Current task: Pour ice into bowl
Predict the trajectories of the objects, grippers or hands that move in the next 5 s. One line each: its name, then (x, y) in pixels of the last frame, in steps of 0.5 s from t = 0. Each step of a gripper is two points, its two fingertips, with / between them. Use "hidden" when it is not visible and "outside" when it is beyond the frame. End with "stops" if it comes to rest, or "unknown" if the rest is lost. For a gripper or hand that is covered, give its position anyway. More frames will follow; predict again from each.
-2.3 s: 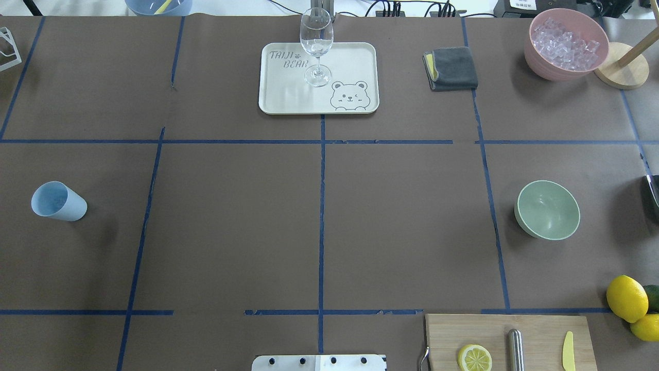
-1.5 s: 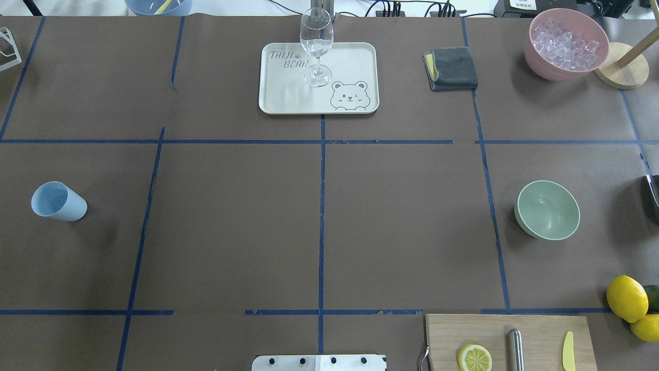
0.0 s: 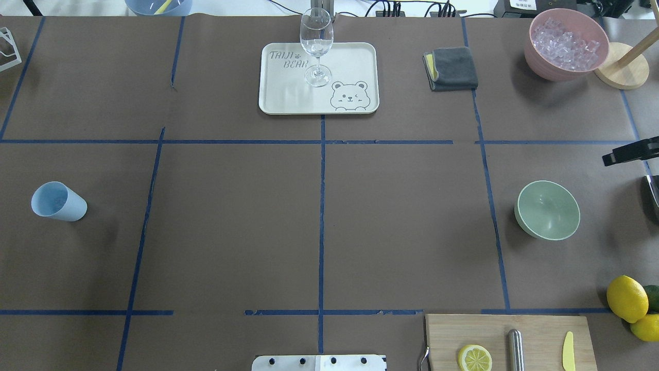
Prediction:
green bowl: (547, 210) (547, 210) (546, 211) (540, 211) (510, 198) (446, 180) (356, 179) (316, 182) (299, 187) (282, 192) (276, 194)
robot's right gripper: (607, 161)/(642, 154) (558, 194)/(592, 189) (556, 210)/(584, 206) (560, 210)/(566, 209) (542, 200)/(544, 200) (477, 174)/(478, 174) (391, 178)/(393, 178) (319, 187)/(321, 187) (310, 198)/(312, 198) (299, 179)/(323, 182) (338, 141)/(379, 144)

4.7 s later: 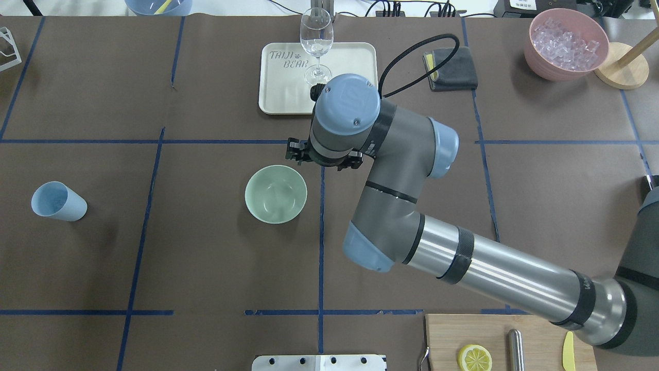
robot's left gripper: outside outside outside outside outside outside/(16, 126) outside/(9, 156) outside/(25, 178) (4, 193)/(44, 199) (26, 203)/(65, 209) (33, 205)/(71, 211)
robot's right gripper: (302, 163)/(336, 168) (368, 133)/(410, 134) (498, 102)/(537, 93) (624, 96)/outside outside outside outside outside outside stops

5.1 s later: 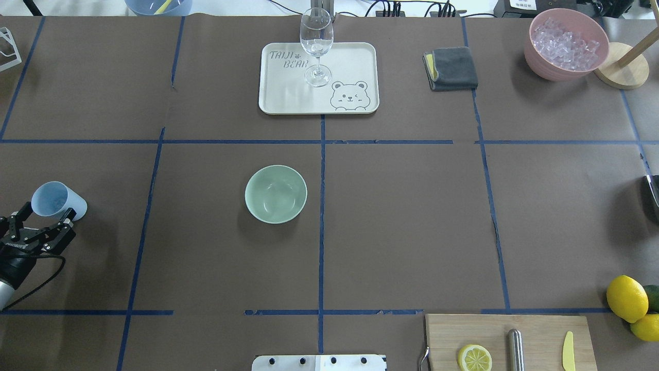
light blue cup: (59, 202) (59, 202) (59, 202) (59, 200) (59, 198) (59, 198) (67, 197) (88, 177) (135, 162) (179, 156) (210, 152)
ice cubes: hidden hidden hidden hidden hidden hidden hidden (92, 178) (135, 166) (178, 159) (210, 156)
robot's left gripper: (33, 205)/(72, 211) (35, 207)/(74, 213) (40, 204)/(78, 209) (45, 194)/(83, 197) (51, 194)/(89, 197) (55, 194)/(90, 197) (69, 194)/(95, 197) (86, 171)/(113, 181) (133, 151)/(160, 167) (175, 142)/(200, 161) (202, 136)/(224, 157)

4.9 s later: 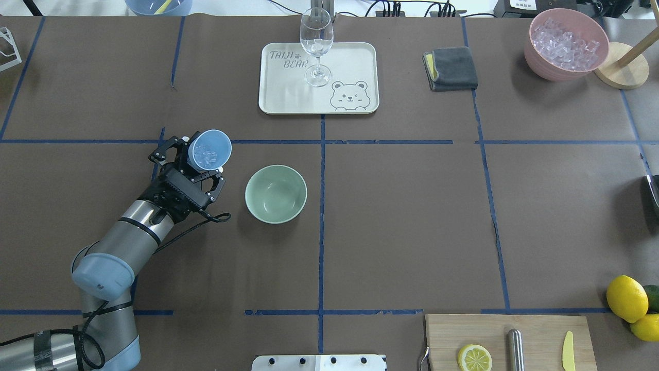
light blue cup: (209, 151) (218, 158) (233, 170) (238, 176) (236, 175) (238, 172) (236, 155) (204, 133) (160, 112) (113, 99) (60, 118)
ice cubes: (209, 156) (218, 161) (228, 169) hidden (261, 189) (275, 198) stops
robot's left gripper: (200, 136)/(222, 157) (206, 134)/(226, 155) (225, 147)/(234, 167) (234, 154)/(237, 172) (239, 152)/(234, 167) (242, 149)/(233, 163) (240, 138)/(233, 153) (223, 106)/(229, 127) (174, 77)/(189, 104) (111, 90)/(135, 113) (62, 117)/(88, 127)

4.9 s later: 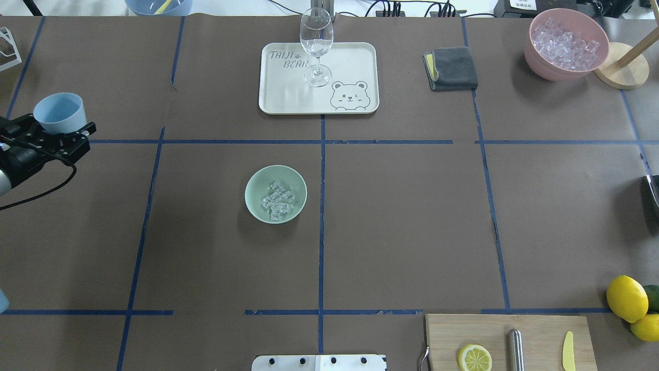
light blue cup: (62, 115) (48, 137) (43, 158) (53, 174) (54, 183) (58, 190) (61, 193) stops
robot's left gripper: (68, 114)/(95, 126) (31, 130)/(59, 135) (50, 159)/(77, 163) (58, 175)/(84, 179) (57, 182)/(84, 186) (60, 187)/(86, 191) (58, 189)/(89, 194) (54, 189)/(90, 195) (47, 186)/(84, 191) stops

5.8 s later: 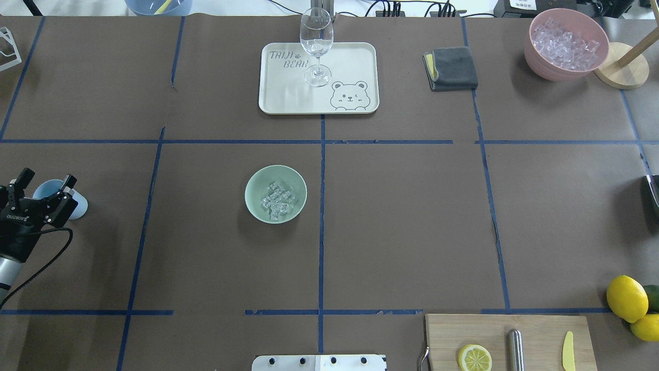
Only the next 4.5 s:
robot's left gripper: (33, 171)/(72, 177) (43, 150)/(83, 165) (26, 113)/(65, 136) outside outside outside outside stops
robot's right gripper: outside outside outside outside outside outside (568, 158)/(602, 152) (398, 179)/(439, 179) (306, 177)/(348, 179) (285, 183)/(322, 185)

